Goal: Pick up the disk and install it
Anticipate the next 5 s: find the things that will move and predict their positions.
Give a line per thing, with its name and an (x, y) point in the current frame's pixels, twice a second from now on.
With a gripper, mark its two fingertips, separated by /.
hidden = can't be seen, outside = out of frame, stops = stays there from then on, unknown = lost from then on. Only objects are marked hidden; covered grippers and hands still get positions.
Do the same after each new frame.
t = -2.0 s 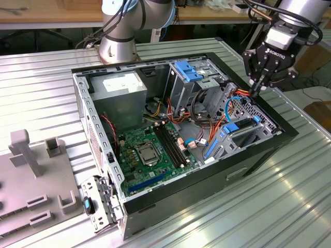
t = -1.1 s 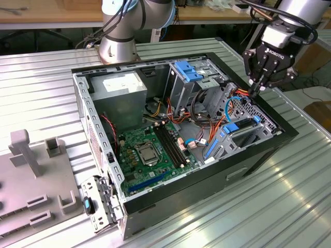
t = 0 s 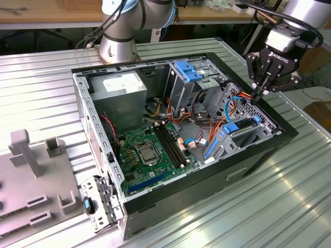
red and orange power cable: (233, 106) (232, 107) (233, 108) (234, 111) (234, 112) stops
gripper: (255, 97)/(257, 98) (252, 98)/(254, 99) (250, 98)/(253, 100) (253, 102)/(255, 103) (256, 106)/(259, 107) (255, 106)/(257, 107) (254, 106)/(256, 108) (253, 107)/(255, 109) (251, 107)/(253, 109) stops

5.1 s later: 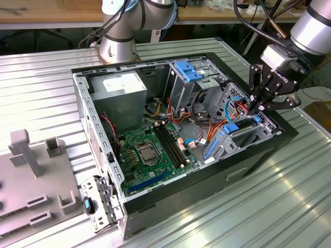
gripper: (251, 109)/(253, 111) (253, 112)/(255, 114) (253, 112)/(255, 114) (253, 112)/(255, 115) (252, 113)/(254, 115) (252, 114)/(253, 116) (250, 114)/(252, 117) stops

